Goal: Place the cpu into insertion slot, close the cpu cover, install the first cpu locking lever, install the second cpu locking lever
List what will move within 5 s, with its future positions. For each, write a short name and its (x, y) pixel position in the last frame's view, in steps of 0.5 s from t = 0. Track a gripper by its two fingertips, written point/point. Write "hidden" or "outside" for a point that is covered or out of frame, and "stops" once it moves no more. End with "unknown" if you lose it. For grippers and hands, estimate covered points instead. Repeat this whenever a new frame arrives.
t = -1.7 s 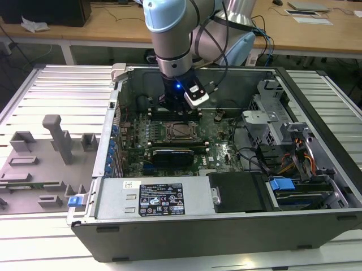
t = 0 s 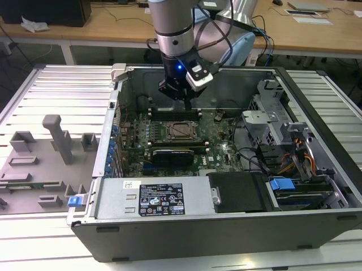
gripper: (188, 108)/(188, 108) (188, 108)/(188, 108) (182, 109)/(182, 109) (178, 111)/(177, 111) (178, 116)/(178, 116) (178, 119)/(178, 119) (178, 120)/(178, 120) (179, 122)/(179, 122) (182, 122)/(182, 122) stops

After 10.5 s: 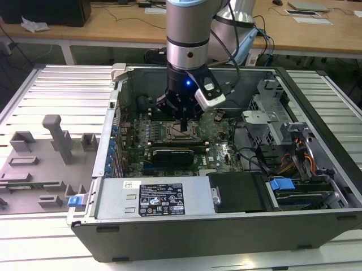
gripper: (184, 129)/(183, 129) (179, 130)/(179, 130) (178, 130)/(178, 130) (175, 132)/(175, 132) (174, 134)/(174, 134) (174, 135)/(174, 135) (173, 134)/(173, 134) (172, 136)/(172, 136) (170, 136)/(170, 136) (169, 137)/(168, 137) (166, 138)/(166, 138)

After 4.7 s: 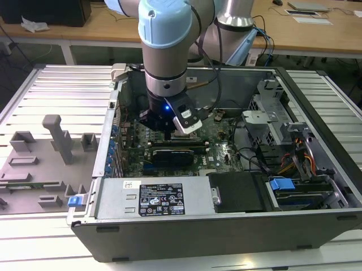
gripper: (167, 137)/(167, 137) (166, 139)/(166, 139) (166, 138)/(166, 138) (166, 138)/(166, 138) (165, 138)/(165, 138) (165, 138)/(165, 138) (165, 134)/(165, 134) (168, 130)/(168, 130) (173, 130)/(173, 130) (178, 131)/(178, 131) (180, 131)/(179, 131)

